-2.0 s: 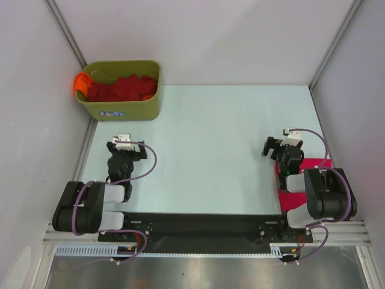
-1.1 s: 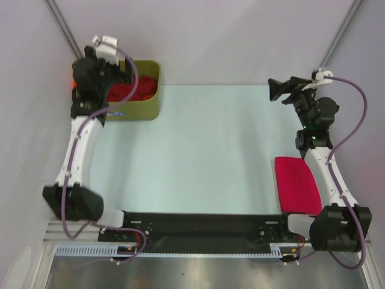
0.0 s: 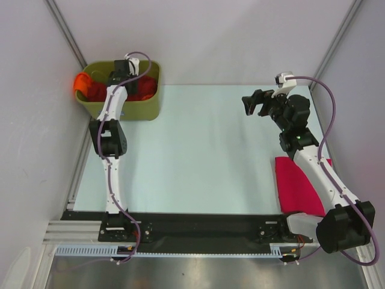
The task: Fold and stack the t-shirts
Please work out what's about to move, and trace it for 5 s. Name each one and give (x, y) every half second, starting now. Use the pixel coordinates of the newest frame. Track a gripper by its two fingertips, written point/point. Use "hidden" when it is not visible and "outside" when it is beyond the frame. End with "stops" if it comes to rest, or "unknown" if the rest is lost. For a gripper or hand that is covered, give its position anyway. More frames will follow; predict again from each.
dark red t-shirt: (122, 90) (119, 55) (137, 64) (190, 145) (189, 149) (189, 149) (191, 149) (202, 149) (215, 157) (217, 109) (214, 94)
robot's left gripper: (133, 91)/(133, 91) (112, 37)/(112, 37) (117, 1)/(117, 1) (184, 96)/(184, 96) (174, 106)/(186, 117) (158, 157)/(170, 166) (137, 152)/(153, 159) (149, 143)/(163, 153) (175, 136)/(182, 144) (174, 89)/(174, 89) (154, 69)/(154, 69)
robot's right gripper: (243, 98)/(262, 94) (240, 94)/(260, 89) (231, 92)/(249, 85) (234, 105)/(252, 100) (232, 131)/(248, 129) (202, 177)/(213, 166) (198, 177)/(198, 177) (245, 149)/(245, 149) (257, 161)/(257, 161) (266, 115)/(266, 115) (276, 79)/(276, 79)

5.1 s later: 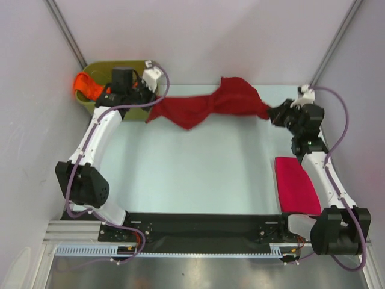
dark red t-shirt: (214, 104) (212, 137) (209, 146) (207, 157) (209, 158) (209, 158) (209, 158) (213, 152) (225, 136) (222, 117) (221, 94)
robot's left gripper: (158, 100)/(158, 100) (147, 107)/(147, 107) (141, 108)/(141, 108) (143, 123)/(146, 124) (165, 119)/(173, 128) (179, 158)/(183, 171) (177, 165)/(180, 176) (179, 165)/(179, 165) (164, 121)/(164, 121) (124, 72)/(124, 72) (134, 52)/(134, 52)
robot's right gripper: (269, 109)/(269, 109) (270, 162)/(270, 162) (284, 164)/(284, 164) (266, 178)/(272, 183) (253, 133)/(266, 136) (229, 123)/(240, 123) (233, 131)/(239, 130) (238, 131)/(238, 131) (270, 98)/(270, 98) (316, 60)/(316, 60) (294, 28)/(294, 28)

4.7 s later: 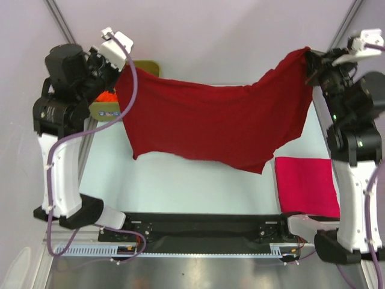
dark red t-shirt: (221, 117) (221, 75) (223, 46) (221, 88) (216, 130) (212, 138) (210, 136) stops
robot's left gripper: (118, 65)/(118, 65) (147, 47)/(147, 47) (140, 4)/(140, 4) (155, 95)/(155, 95) (145, 165)/(145, 165) (129, 185)/(129, 185) (137, 147)/(137, 147) (139, 141)/(139, 141) (133, 128)/(142, 138) (144, 158)/(148, 170) (147, 158)/(147, 160)
robot's right gripper: (308, 50)/(308, 50) (289, 21)/(289, 21) outside (291, 102)/(291, 102) (268, 153)/(268, 153) (273, 170)/(273, 170) (264, 138)/(264, 138) (257, 125)/(257, 125) (261, 123)/(271, 125) (266, 154)/(274, 158) (262, 157)/(268, 162)

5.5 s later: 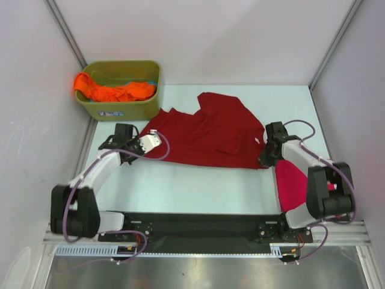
dark red t-shirt: (209, 134) (199, 159) (196, 168) (197, 169) (196, 169) (195, 168) stops
robot's left gripper: (134, 155)/(134, 155) (127, 189)/(127, 189) (123, 184)/(127, 201) (126, 139)/(138, 153) (122, 136)/(137, 143) (118, 135)/(133, 142) (116, 134)/(132, 141) (114, 135)/(129, 141) (155, 131)/(166, 142) (132, 136)/(145, 142) (138, 139)/(138, 139)
robot's right gripper: (262, 164)/(262, 164) (257, 185)/(257, 185) (261, 196)/(266, 199) (252, 174)/(252, 174) (243, 175)/(243, 175) (234, 164)/(234, 164) (225, 165)/(225, 165) (215, 157)/(215, 157) (256, 168)/(267, 171) (259, 180)/(267, 184) (264, 184)/(264, 184)

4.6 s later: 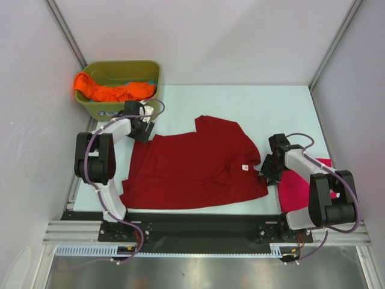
robot's left gripper: (133, 136)/(146, 141) (132, 139)/(132, 139) (122, 138)/(122, 138) (121, 129)/(133, 135) (178, 146)/(183, 156) (227, 189)/(226, 197) (234, 180)/(234, 186) (232, 186)/(232, 186) (223, 172)/(223, 172) (216, 162)/(216, 162) (213, 156)/(217, 163)
robot's right gripper: (259, 181)/(266, 184) (265, 185)/(265, 185) (267, 190)/(268, 190) (263, 169)/(271, 174) (252, 179)/(252, 179) (251, 189)/(251, 189) (253, 191)/(253, 191) (253, 191)/(253, 191) (253, 191)/(253, 191) (253, 190)/(253, 190) (255, 173)/(255, 173)

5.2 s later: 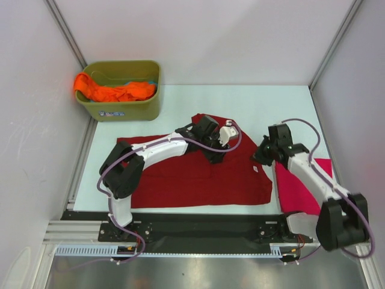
robot's left gripper: (218, 154)/(222, 162) (211, 162)/(215, 167) (208, 159)/(212, 163) (185, 127)/(195, 135) (117, 139)/(131, 139) (115, 144)/(128, 143) (122, 137)/(124, 137) (126, 136)/(127, 136) (117, 137)/(125, 137) (125, 137)/(125, 137) (126, 136)/(126, 136)
robot's right gripper: (250, 159)/(250, 159) (247, 161)/(247, 161) (251, 160)/(251, 160) (244, 106)/(253, 111) (234, 115)/(241, 118) (226, 122)/(227, 123) (229, 120)/(229, 120) (235, 116)/(235, 116) (234, 117)/(234, 117) (235, 116)/(235, 116) (241, 128)/(241, 128)

